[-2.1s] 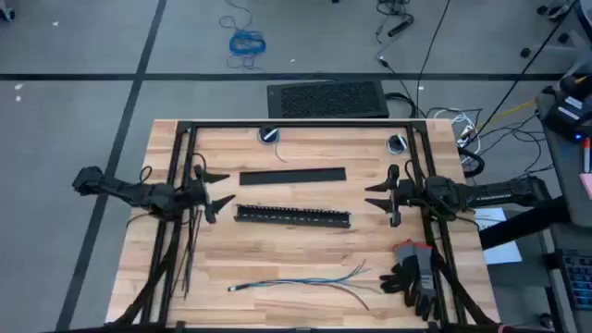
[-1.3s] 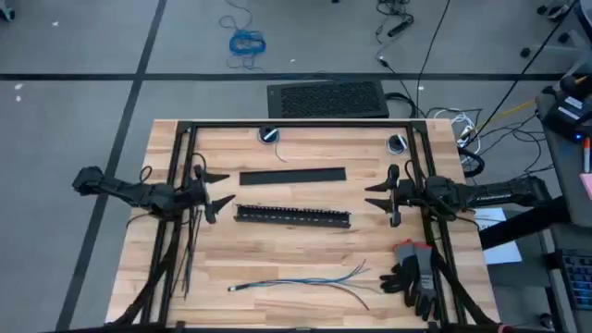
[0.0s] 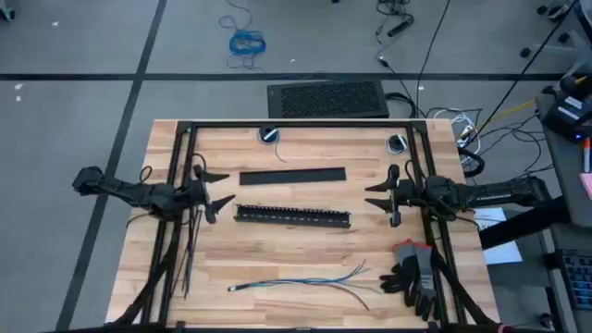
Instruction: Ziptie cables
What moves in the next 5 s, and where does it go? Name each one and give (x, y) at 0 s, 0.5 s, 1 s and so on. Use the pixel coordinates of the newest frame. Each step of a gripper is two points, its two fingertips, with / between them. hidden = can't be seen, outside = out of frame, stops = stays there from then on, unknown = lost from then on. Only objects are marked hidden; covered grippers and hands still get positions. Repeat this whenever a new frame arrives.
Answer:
left gripper: (230, 176)/(236, 195) (222, 165)/(231, 183) (214, 155)/(226, 171) (213, 155)/(226, 168) (223, 164)/(232, 176) (231, 174)/(238, 183) (223, 195)/(231, 200) (205, 210)/(215, 216) (197, 221)/(210, 228) (193, 226)/(206, 232) (193, 227)/(205, 232)
right gripper: (364, 189)/(364, 200) (366, 185)/(366, 196) (368, 182)/(368, 192) (367, 179)/(366, 189) (360, 187)/(360, 196) (356, 160)/(354, 171) (384, 134)/(378, 143) (384, 146)/(378, 156) (374, 167)/(370, 179) (371, 178)/(366, 190) (370, 179)/(365, 191)

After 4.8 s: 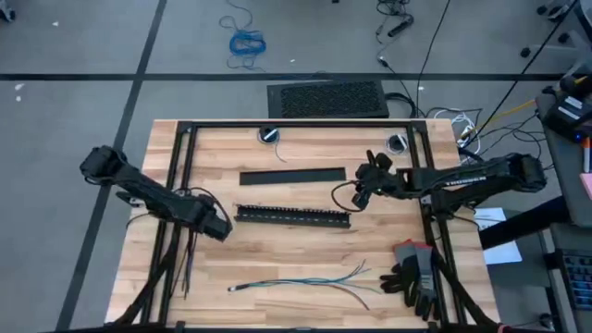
black zip tie: (191, 252) (191, 252) (191, 252) (195, 254) (199, 255) (201, 255) (201, 255) (201, 255) (200, 255) (199, 253) (203, 248)
left gripper: (192, 227)/(205, 232) (193, 228)/(203, 233) (194, 230)/(201, 233) (200, 231)/(205, 234) (208, 233)/(211, 235) (211, 231)/(214, 233) (214, 227)/(217, 229) (216, 225)/(218, 227) (215, 225)/(218, 227) (215, 226)/(218, 227) (225, 220)/(228, 221)
right gripper: (371, 178)/(366, 190) (368, 182)/(364, 194) (365, 187)/(362, 199) (365, 189)/(362, 201) stops

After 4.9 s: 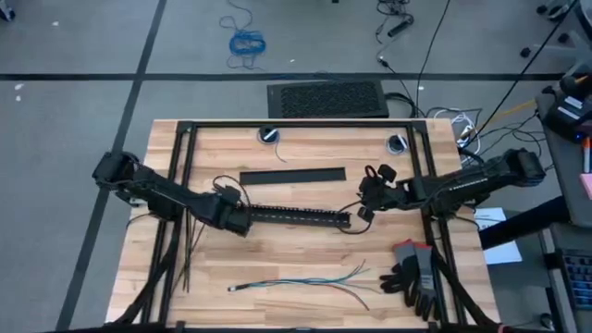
black zip tie: (194, 249) (240, 246) (240, 246) (240, 248) (243, 244) (247, 238) (256, 228) (272, 216) (285, 223) (286, 224) (292, 226)
left gripper: (220, 221)/(223, 223) (245, 214)/(248, 216) (245, 215)/(248, 216) (244, 221)/(246, 223) (248, 220)/(250, 222) (253, 218)/(256, 220) (262, 209)/(264, 212) (277, 197)/(278, 200) (291, 202)/(291, 205) (291, 203)/(291, 206) (293, 208)/(293, 211)
right gripper: (368, 192)/(364, 204) (366, 191)/(364, 203) (355, 187)/(352, 198) (356, 188)/(353, 198) (355, 187)/(352, 198) (353, 187)/(350, 197) (342, 186)/(339, 196) (316, 185)/(315, 194) (297, 189)/(296, 199) (292, 192)/(292, 199) (296, 197)/(296, 200)

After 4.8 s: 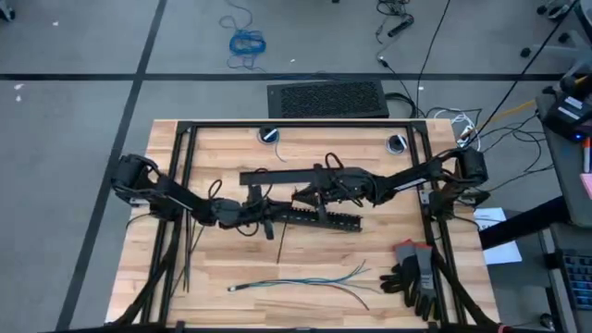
black zip tie: (286, 225) (301, 227) (316, 230) (327, 229) (327, 224) (313, 222) (298, 231) (297, 230) (299, 227) (299, 230) (299, 234)
black slotted cable duct: (303, 217) (304, 215) (306, 213) (308, 208) (312, 202) stops
left gripper: (291, 203)/(291, 206) (294, 214)/(295, 219) (297, 225)/(298, 231) (302, 225)/(303, 232) (302, 216)/(304, 223) (275, 238)/(278, 246) (252, 258)/(258, 268) (244, 271)/(251, 282) (245, 279)/(249, 287) (247, 279)/(250, 284) (249, 276)/(250, 280)
right gripper: (291, 195)/(291, 198) (302, 199)/(302, 202) (313, 203)/(313, 206) (322, 203)/(322, 206) (324, 199)/(324, 201) (312, 200)/(312, 203) (301, 207)/(301, 210) (301, 206)/(301, 209) (302, 203)/(302, 206) (302, 205)/(302, 208) (302, 208)/(302, 211)

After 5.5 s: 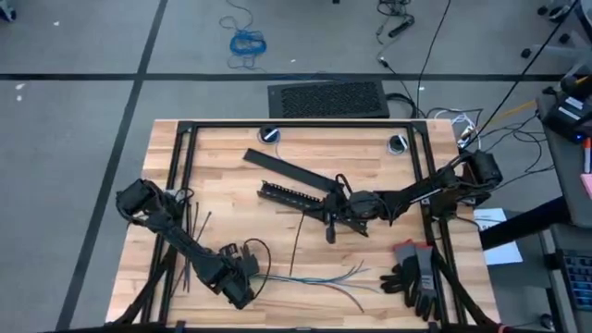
black zip tie: (297, 238) (292, 245) (288, 252) (284, 257) (284, 259) (284, 262) (284, 262) (285, 262) (287, 254) (290, 247) (298, 262)
left gripper: (250, 273)/(252, 277) (254, 267)/(256, 270) (258, 260)/(261, 263) (264, 251)/(267, 256) (275, 232)/(281, 244) (287, 233)/(290, 244) (290, 234)/(292, 241) (293, 235)/(293, 239) (290, 227)/(290, 230) (286, 219)/(288, 222) (293, 231)/(295, 234)
right gripper: (302, 212)/(302, 215) (297, 217)/(297, 220) (291, 223)/(292, 226) (287, 228)/(288, 231) (288, 230)/(289, 233) (290, 233)/(290, 236) (290, 233)/(290, 235) (290, 232)/(290, 235) (295, 229)/(294, 234) (300, 226)/(298, 233) (310, 267)/(311, 273)

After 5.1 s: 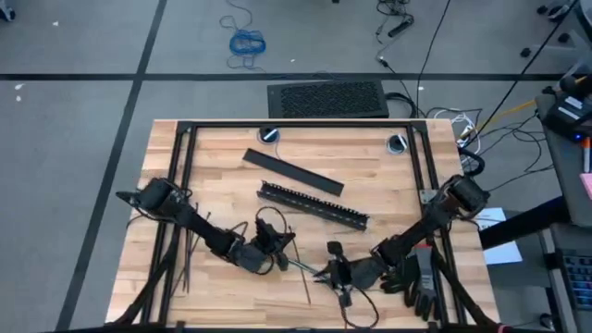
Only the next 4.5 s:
black zip tie: (300, 265) (324, 293) (323, 301) (320, 303) (320, 303) (319, 303) (319, 303) (318, 303) (316, 303) (315, 297)
multicolored wire bundle: (312, 273) (312, 276) (309, 282) stops
left gripper: (294, 233)/(296, 236) (316, 259)/(318, 262) (319, 270)/(320, 273) (318, 275)/(319, 277) stops
right gripper: (313, 275)/(314, 281) (333, 307)/(336, 314) (332, 324)/(337, 329) (328, 331)/(332, 331) (323, 331)/(326, 331) (321, 330)/(322, 331) (319, 329)/(320, 331) (316, 326)/(317, 328) (312, 321)/(313, 324) (317, 305)/(318, 307)

